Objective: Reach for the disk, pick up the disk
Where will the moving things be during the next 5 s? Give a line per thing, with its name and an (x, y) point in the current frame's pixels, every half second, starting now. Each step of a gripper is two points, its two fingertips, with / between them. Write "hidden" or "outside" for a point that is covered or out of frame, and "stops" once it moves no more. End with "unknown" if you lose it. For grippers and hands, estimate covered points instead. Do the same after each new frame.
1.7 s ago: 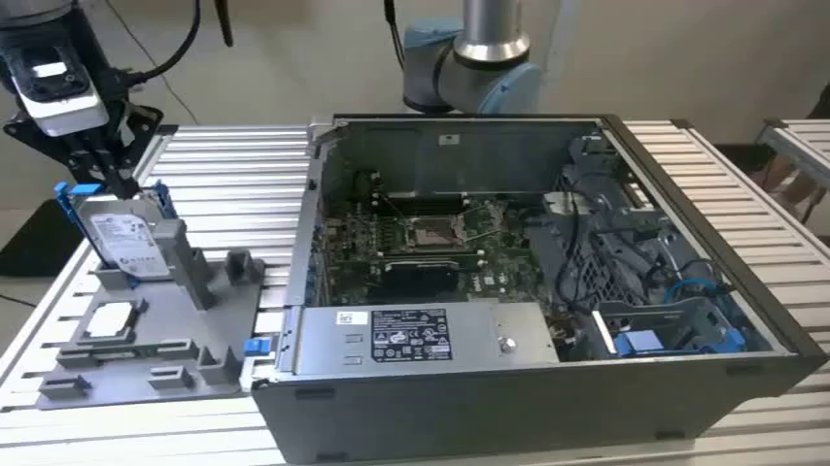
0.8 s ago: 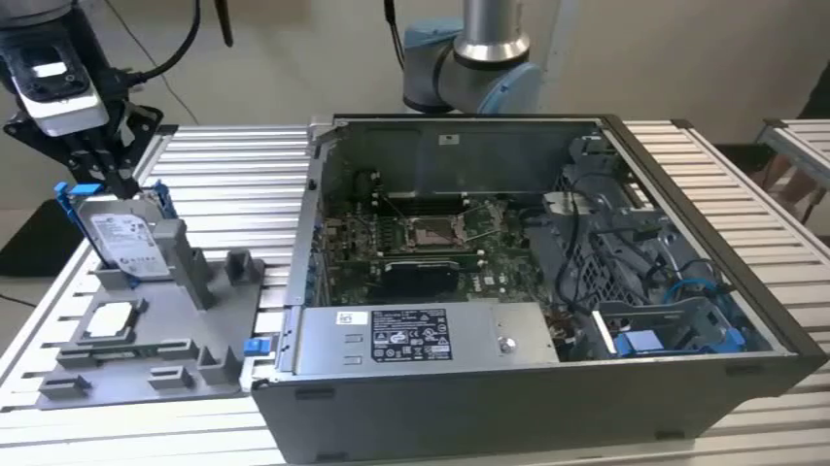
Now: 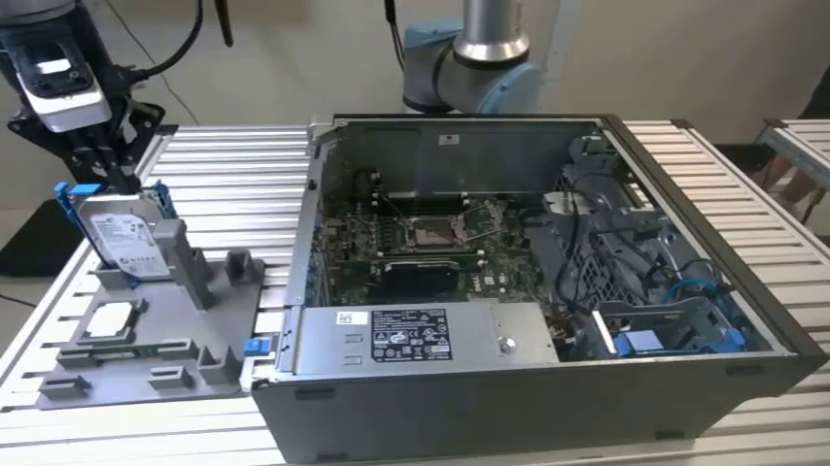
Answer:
gripper: (133, 201)/(133, 201) (140, 189)/(140, 189) (134, 180)/(134, 180) (114, 179)/(114, 179) (94, 181)/(94, 181) (74, 182)/(74, 182) (69, 182)/(69, 182) (69, 182)/(69, 182) (69, 182)/(69, 182) (72, 183)/(72, 183) (79, 185)/(79, 185)

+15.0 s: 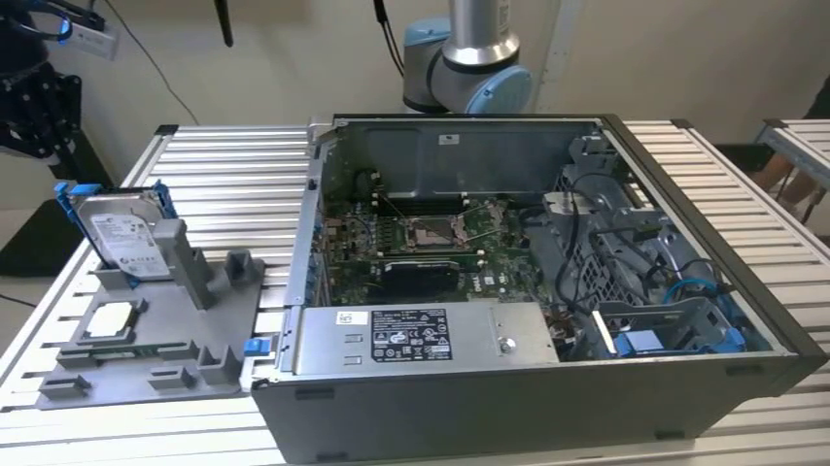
gripper: (73, 189)/(73, 189) (74, 189)/(74, 189) (76, 190)/(76, 190) (80, 192)/(80, 192) (86, 178)/(70, 200) (93, 162)/(60, 211) (96, 166)/(65, 214) (100, 169)/(71, 217) (104, 174)/(78, 222) (108, 179)/(82, 227) (111, 184)/(87, 232)

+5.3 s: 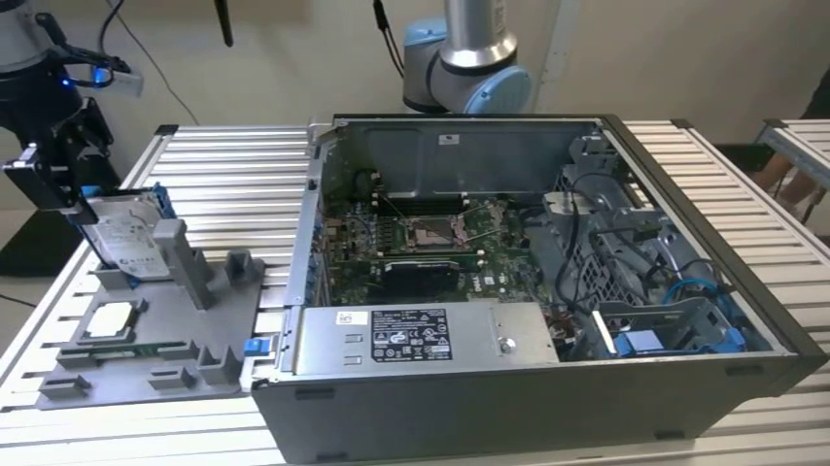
gripper: (113, 187)/(88, 235) (114, 188)/(90, 236) (115, 189)/(92, 237) (118, 192)/(95, 241) (120, 197)/(98, 245) (123, 200)/(101, 249) (125, 203)/(104, 252) (126, 205)/(106, 254) (127, 206)/(107, 255) (122, 236)/(122, 236) (122, 236)/(122, 236)

